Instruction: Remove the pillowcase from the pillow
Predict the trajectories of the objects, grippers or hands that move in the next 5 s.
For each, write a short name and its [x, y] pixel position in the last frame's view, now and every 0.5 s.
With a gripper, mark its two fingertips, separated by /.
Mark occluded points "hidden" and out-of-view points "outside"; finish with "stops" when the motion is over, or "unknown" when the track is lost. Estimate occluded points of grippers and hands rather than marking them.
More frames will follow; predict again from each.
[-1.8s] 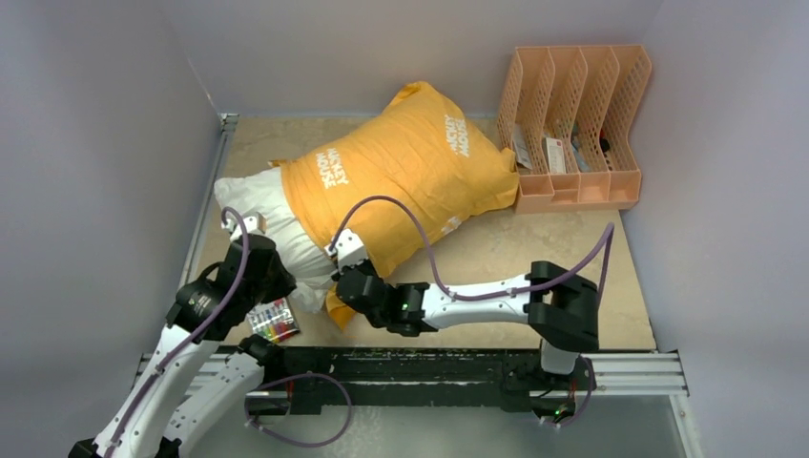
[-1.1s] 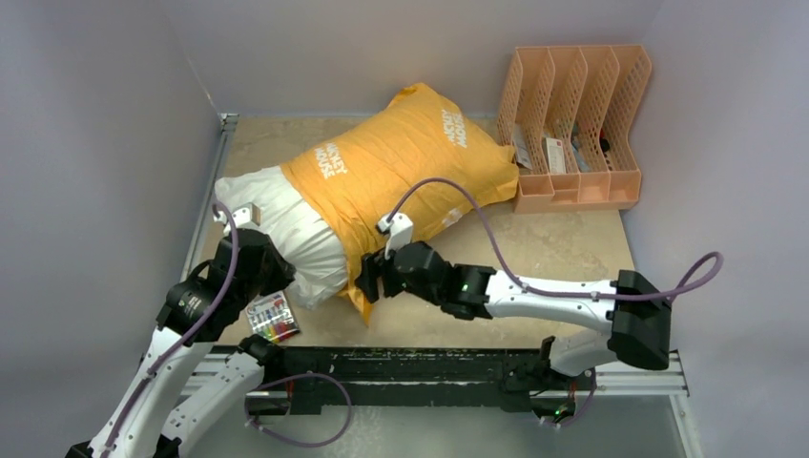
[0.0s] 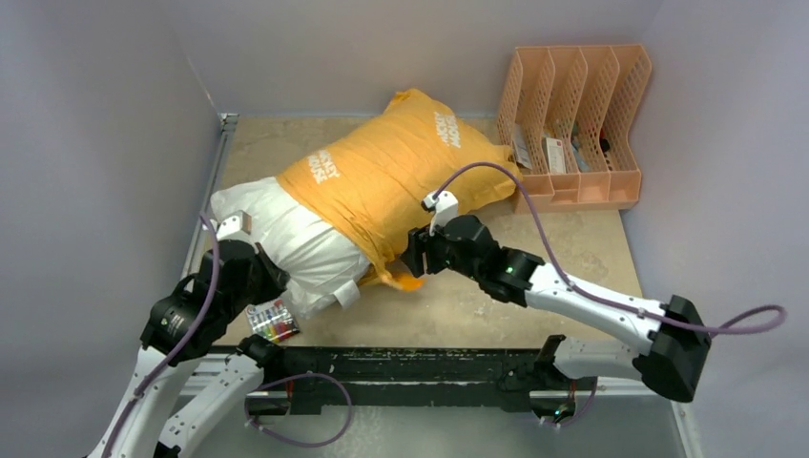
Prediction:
white pillow: [362, 204] [359, 210] [358, 213] [358, 217] [357, 218] [363, 223] [377, 229] [381, 230] [397, 236] [407, 240] [407, 240]
orange printed pillowcase: [398, 181] [397, 187] [395, 192] [394, 197] [393, 200] [398, 205] [411, 217] [416, 220] [441, 233] [454, 241] [451, 239]
robot's left gripper: [287, 274]/[288, 274] [271, 267]/[301, 257] [314, 256]/[317, 255] [308, 256]/[309, 255] [301, 260]/[302, 259] [272, 237]/[303, 223] [296, 218]/[297, 218] [299, 222]/[300, 221] [301, 221]/[302, 221] [305, 217]/[306, 217] [300, 219]/[318, 213]
robot's right gripper: [400, 256]/[419, 246] [349, 200]/[374, 183] [378, 206]/[378, 206] [408, 195]/[408, 195] [373, 161]/[397, 146] [393, 191]/[393, 191] [408, 202]/[408, 202] [341, 195]/[367, 180] [408, 179]/[408, 179] [419, 197]/[441, 191] [383, 277]/[412, 260]

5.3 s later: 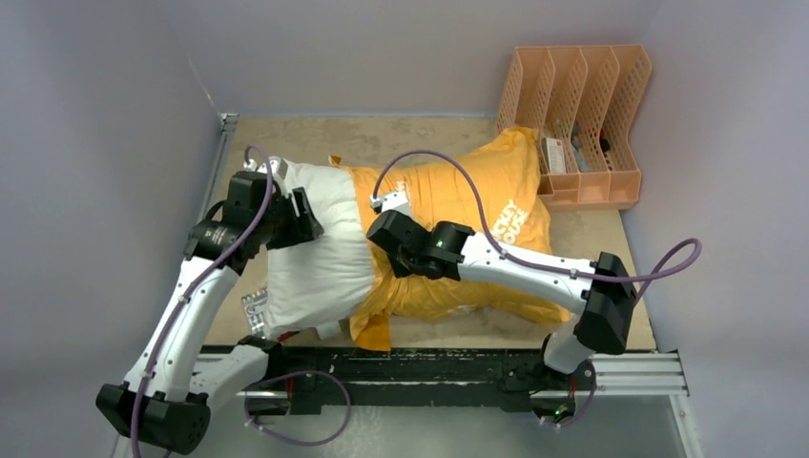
white pillow: [407, 240] [406, 233] [405, 230] [405, 227] [402, 232] [398, 239] [395, 241] [393, 243] [391, 248] [397, 234] [405, 214]
orange printed pillowcase: [455, 238] [446, 234] [447, 235] [449, 236] [448, 242] [447, 248] [446, 249] [444, 249] [443, 250] [450, 238] [460, 222]
robot's left gripper: [300, 234]/[322, 229] [308, 271]/[326, 267] [305, 256]/[306, 256] [299, 259]/[300, 259] [291, 250]/[300, 247] [310, 187]/[339, 178] [317, 203]/[318, 203] [313, 206]/[314, 206] [313, 217]/[314, 217] [315, 221]/[316, 220] [290, 161]/[319, 154]
robot's right gripper: [400, 259]/[400, 259] [371, 234]/[371, 234] [418, 241]/[418, 241] [404, 201]/[433, 192] [419, 198]/[423, 197] [421, 206]/[421, 206] [444, 201]/[444, 201] [424, 183]/[450, 178] [371, 192]/[396, 181] [380, 199]/[380, 199] [392, 155]/[392, 155]

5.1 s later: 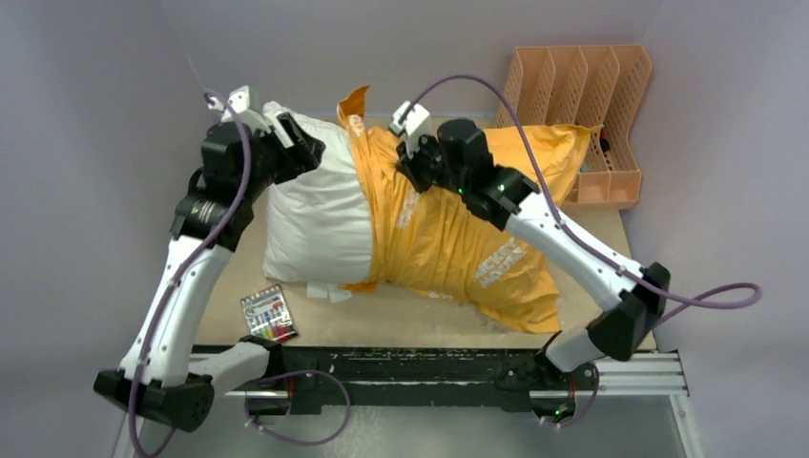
white pillow: [407, 209] [409, 240] [410, 250] [408, 253] [407, 254] [404, 251] [401, 246] [398, 239] [394, 233] [395, 218] [396, 216]
orange printed pillowcase: [463, 218] [458, 245] [457, 253] [458, 256] [465, 259] [462, 254] [460, 248] [458, 242] [456, 236] [447, 233] [446, 233]
robot's left gripper: [294, 155]/[324, 144] [332, 200]/[333, 200] [321, 211]/[322, 211] [313, 215]/[314, 215] [311, 212]/[312, 212] [313, 203]/[314, 203] [311, 201]/[312, 201] [310, 184]/[311, 184] [283, 171]/[310, 161] [277, 234]/[304, 223] [300, 258]/[322, 240]
robot's right gripper: [393, 167]/[393, 167] [393, 208]/[394, 206] [341, 171]/[368, 150] [374, 187]/[374, 187] [412, 175]/[435, 167] [436, 195]/[457, 185] [481, 182]/[481, 182] [441, 187]/[459, 181] [394, 289]/[398, 259] [369, 240]/[369, 240] [368, 234]/[368, 234]

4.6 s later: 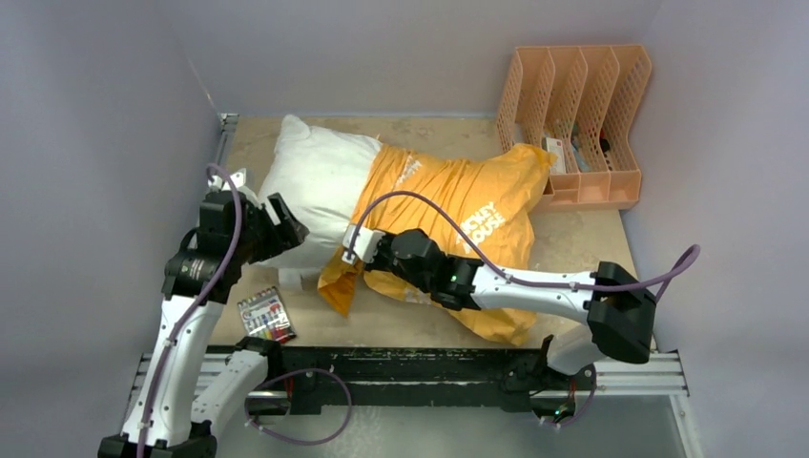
white pillow: [396, 216] [396, 216] [396, 209] [396, 207] [397, 206] [392, 210] [378, 215] [376, 215] [374, 216] [372, 216] [368, 218]
orange printed pillowcase: [446, 233] [446, 233] [441, 231] [439, 228] [440, 226] [434, 228] [418, 237] stops
robot's left gripper: [279, 240]/[306, 229] [303, 256]/[324, 237] [317, 217]/[318, 216] [310, 212]/[311, 211] [311, 211]/[312, 210] [292, 192]/[293, 192] [277, 200]/[278, 199] [278, 209]/[279, 208] [293, 213]/[294, 212] [273, 202]/[274, 201] [271, 232]/[272, 231]
robot's right gripper: [368, 236]/[368, 236] [368, 235]/[368, 235] [364, 240]/[371, 224] [346, 279]/[349, 245] [366, 241]/[366, 241] [401, 271]/[401, 271] [375, 283]/[389, 248] [326, 263]/[336, 235] [369, 241]/[369, 241] [392, 264]/[394, 259] [409, 214]/[445, 196]

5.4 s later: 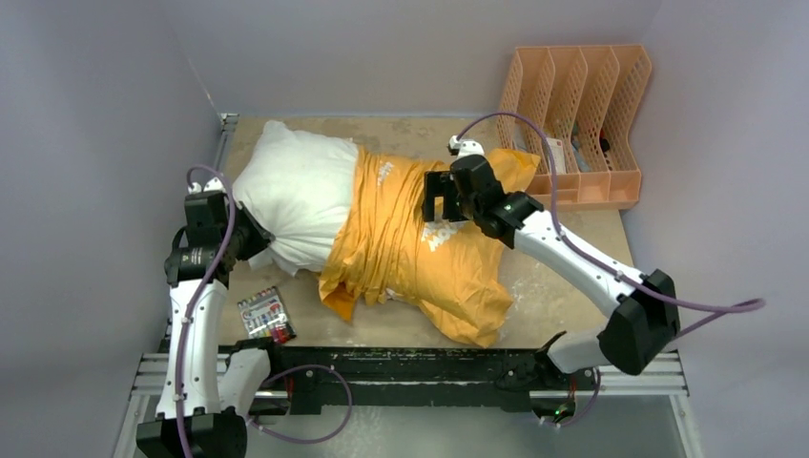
white pillow: [364, 220] [358, 222] [353, 224] [354, 223] [353, 216] [353, 210] stops
orange printed pillowcase: [423, 238] [415, 239] [406, 240] [408, 239] [408, 228] [408, 220] [413, 224] [411, 220] [408, 217] [410, 220] [419, 210]
robot's left gripper: [271, 236]/[272, 235] [253, 242]/[255, 241] [254, 239]/[255, 239] [256, 239]/[257, 238] [258, 233]/[259, 232] [259, 232]/[260, 232] [260, 232]/[261, 232] [264, 238]/[265, 237] [256, 235]/[257, 234] [257, 235]/[258, 234] [271, 238]/[272, 237]
robot's right gripper: [422, 209]/[456, 205] [452, 207]/[452, 207] [436, 219]/[462, 217] [423, 269]/[434, 268] [480, 237]/[480, 237] [454, 217]/[476, 218] [403, 255]/[430, 246] [468, 233]/[468, 233] [446, 220]/[471, 219] [382, 247]/[412, 235] [441, 228]/[441, 228]

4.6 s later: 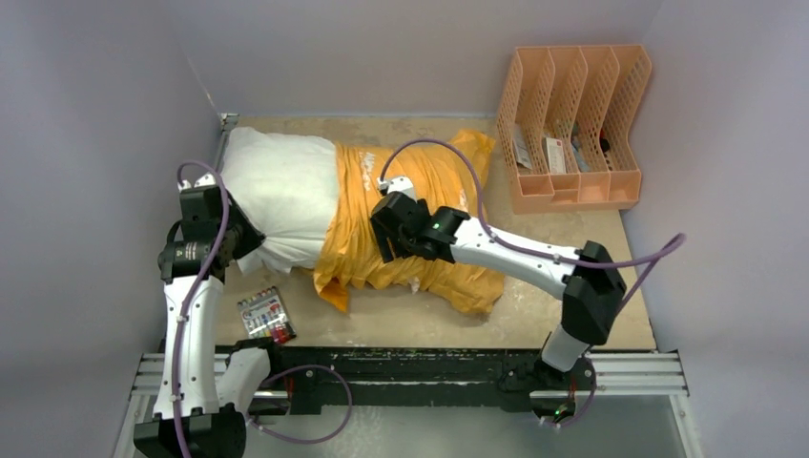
white pillow: [353, 210] [356, 206] [358, 210] [350, 224] [347, 236] [350, 240] [354, 244] [357, 246] [358, 246] [362, 252] [364, 263]
orange printed pillowcase: [411, 220] [420, 209] [418, 215] [415, 228] [413, 239] [416, 245] [419, 251] [421, 254] [420, 255] [422, 260] [419, 275]
robot's left gripper: [259, 236]/[260, 235] [271, 237]/[272, 236] [268, 241]/[269, 240] [245, 250]/[261, 237] [267, 212]/[289, 194] [300, 218]/[301, 217] [299, 222]/[299, 222] [304, 228]/[305, 227] [302, 230]/[303, 229] [302, 233]/[303, 233] [294, 223]/[313, 211]
robot's right gripper: [390, 248]/[417, 238] [440, 228]/[440, 228] [409, 200]/[434, 193] [377, 204]/[399, 195] [369, 239]/[389, 233] [374, 203]/[403, 194] [347, 201]/[369, 194] [405, 190]/[405, 190] [417, 157]/[449, 153] [377, 179]/[395, 168] [388, 211]/[388, 211]

